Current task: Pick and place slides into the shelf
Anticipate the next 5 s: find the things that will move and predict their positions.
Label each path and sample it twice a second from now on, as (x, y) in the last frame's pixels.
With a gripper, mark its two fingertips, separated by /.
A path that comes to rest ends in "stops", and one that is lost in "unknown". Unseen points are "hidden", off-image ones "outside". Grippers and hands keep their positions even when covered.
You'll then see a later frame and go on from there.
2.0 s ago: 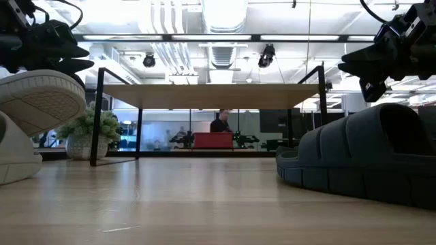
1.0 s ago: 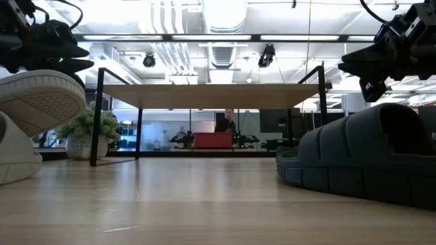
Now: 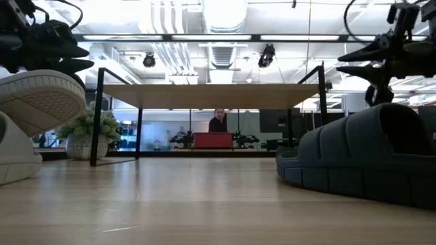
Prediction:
black slide sandal: hidden hidden hidden hidden hidden hidden hidden (334, 148) (334, 148) (339, 147) (343, 144)
robot's right gripper: (339, 61)/(338, 68) (343, 9)/(340, 17) (335, 46)/(341, 54) (389, 65)/(399, 65) (351, 100)/(362, 97) (402, 122)/(417, 116) (393, 132)/(407, 127) (364, 129)/(377, 125) (367, 133)/(379, 127) (390, 141)/(401, 134) (402, 142)/(406, 139)

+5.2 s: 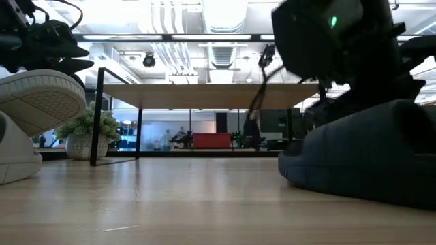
black slide sandal: (344, 143) (324, 109) hidden (275, 11) (276, 46) (275, 66) (278, 74) (279, 76) stops
robot's right gripper: (395, 139)/(396, 138) (361, 85)/(361, 85) outside (289, 4)/(289, 4) (284, 46)/(284, 46) (285, 77)/(285, 77) (288, 84)/(290, 82) (292, 76)/(297, 72) (264, 55)/(270, 55) (243, 79)/(246, 78) (251, 87)/(253, 86)

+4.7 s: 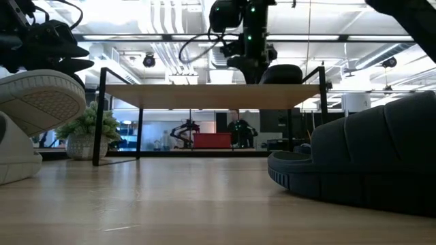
black slide sandal: (326, 150) (326, 150) (326, 150) (326, 150) (326, 150) (326, 148) (325, 142) (323, 135) (323, 135) (317, 127) (285, 91)
robot's right gripper: (250, 92)/(253, 90) (247, 69)/(250, 69) (302, 62)/(308, 61) (343, 108)/(349, 105) (343, 134)/(350, 132) (345, 139)/(352, 136) (347, 134)/(350, 132) (355, 139)/(356, 138) (355, 135)/(356, 134) (355, 134)/(355, 134) (335, 88)/(335, 88)

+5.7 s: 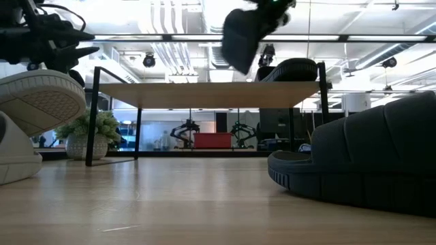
black slide sandal: (287, 72) (287, 72) (287, 72) (289, 72) (299, 73) (298, 73) (298, 73) (297, 73) (296, 73) (298, 72) (304, 69)
black slide sandal: (241, 40) (238, 49) (236, 58) (238, 64) (248, 67) (244, 70) (244, 70) (246, 71) (250, 71) (251, 70) (253, 68)
wooden shelf with black frame: (211, 108) (211, 108) (211, 108) (212, 108) (221, 109) (220, 109) (220, 109) (221, 109) (222, 109) (224, 108) (227, 107)
robot's right gripper: (248, 43)/(248, 43) (238, 55)/(238, 54) (240, 64)/(240, 64) (241, 72)/(242, 72) (251, 72)/(255, 70) (239, 43)/(247, 46) (212, 60)/(216, 64) (216, 84)/(217, 85) (214, 65)/(218, 66) (248, 60)/(251, 61) (266, 90)/(270, 90)

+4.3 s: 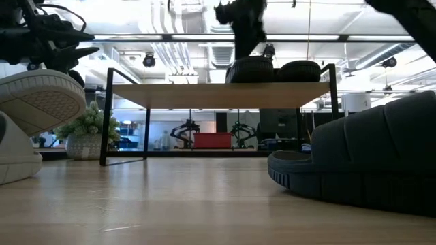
black slide sandal: (296, 73) (302, 70) (307, 67) stops
black slide sandal: (250, 71) (252, 69) (255, 67) (255, 66) (243, 66) (223, 65) (223, 65) (223, 66) (226, 69) (229, 71) (230, 71)
robot's right gripper: (237, 62)/(240, 64) (258, 77)/(263, 78) (278, 89)/(282, 89) (295, 66)/(300, 68) (258, 58)/(261, 61) (245, 44)/(249, 46) (200, 43)/(201, 47) (204, 66)/(206, 68) (236, 70)/(237, 71) (237, 70)/(239, 71) (187, 35)/(192, 42)

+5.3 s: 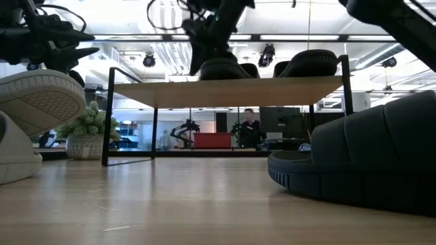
black slide sandal: (230, 71) (259, 69) stops
dark blue slide sandal: (377, 157) (377, 157) (377, 157) (377, 157) (377, 157) (377, 157) (376, 158) (370, 160) (362, 162) stops
wooden shelf with black frame: (230, 106) (239, 105) stops
robot's right gripper: (190, 73)/(198, 78) (228, 87)/(231, 90) (223, 61)/(227, 66) outside outside (415, 17)/outside (430, 111)/outside (313, 115)/(342, 122) (328, 45)/(353, 61) (386, 26)/(368, 30) (368, 99)/(355, 91)

